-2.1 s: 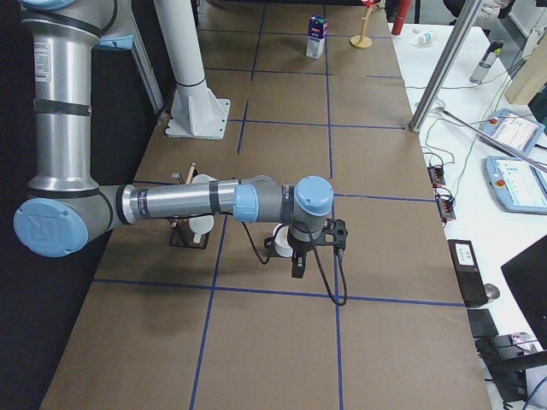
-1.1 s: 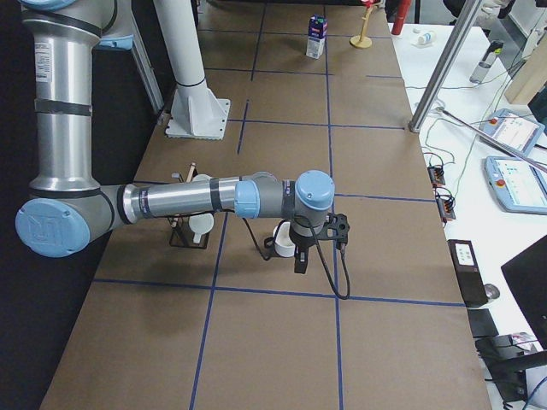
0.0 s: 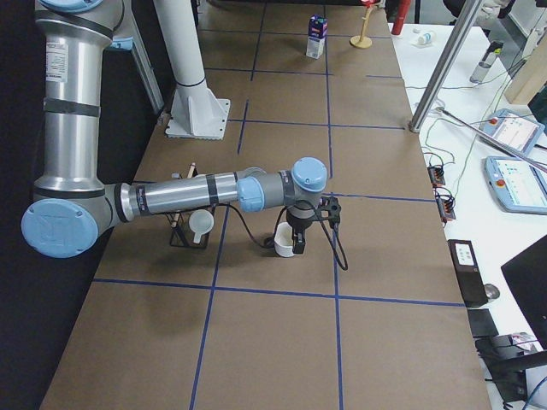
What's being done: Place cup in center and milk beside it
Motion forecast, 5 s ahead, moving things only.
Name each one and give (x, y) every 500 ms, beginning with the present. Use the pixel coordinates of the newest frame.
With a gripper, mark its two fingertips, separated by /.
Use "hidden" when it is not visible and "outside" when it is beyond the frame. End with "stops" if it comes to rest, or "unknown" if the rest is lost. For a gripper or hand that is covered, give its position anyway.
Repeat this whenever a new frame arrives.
white cup: (285, 240) (285, 240) (285, 240) (287, 229) (291, 181) (297, 153) (303, 141) (310, 128) (313, 122) hidden hidden
robot's left gripper: outside outside outside outside outside outside outside outside outside (318, 4)/(316, 10) (318, 18)/(314, 25)
robot's right gripper: (296, 225)/(297, 251) (292, 233)/(294, 257) (289, 238)/(290, 260) (292, 240)/(292, 242) (295, 178)/(295, 179) (299, 126)/(299, 127) (311, 125)/(310, 126) (312, 125)/(312, 127) (323, 114)/(319, 126) (324, 134)/(320, 152) (318, 152)/(317, 171)

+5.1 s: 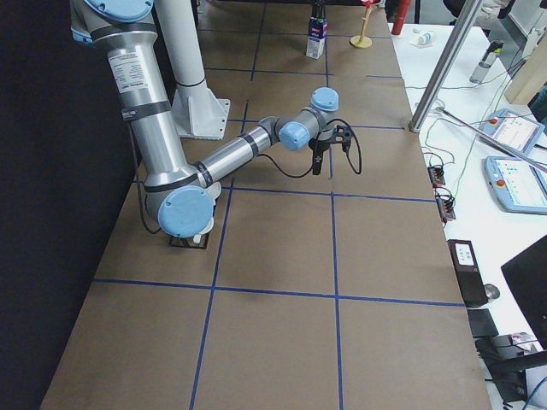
blue and white milk carton: (316, 37) (316, 37) (316, 37) (316, 37) (316, 37) (315, 37) (313, 46) (312, 61) (313, 79) (313, 91) (313, 93)
robot's left gripper: (319, 19)/(315, 26) (323, 19)/(317, 27) (323, 21)/(318, 29) (322, 23)/(318, 31) (322, 26)/(318, 32) (319, 25)/(317, 29) (319, 29)/(319, 32) (312, 61)/(314, 65) (316, 79)/(318, 84) (318, 82)/(320, 87) (317, 84)/(318, 90)

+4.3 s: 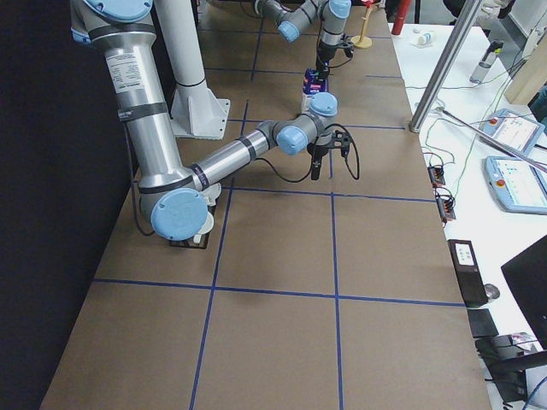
robot's left gripper: (318, 81)/(319, 86) (318, 83)/(319, 89) (317, 84)/(318, 90) (317, 63)/(320, 73) (317, 31)/(317, 39) (320, 6)/(316, 15) outside outside stops
robot's right gripper: (316, 159)/(315, 178) (317, 161)/(316, 180) (317, 161)/(316, 180) (318, 162)/(317, 181) (323, 178)/(324, 199) (328, 205)/(332, 230) (323, 228)/(331, 255) (318, 239)/(325, 268) (312, 244)/(320, 272) stops

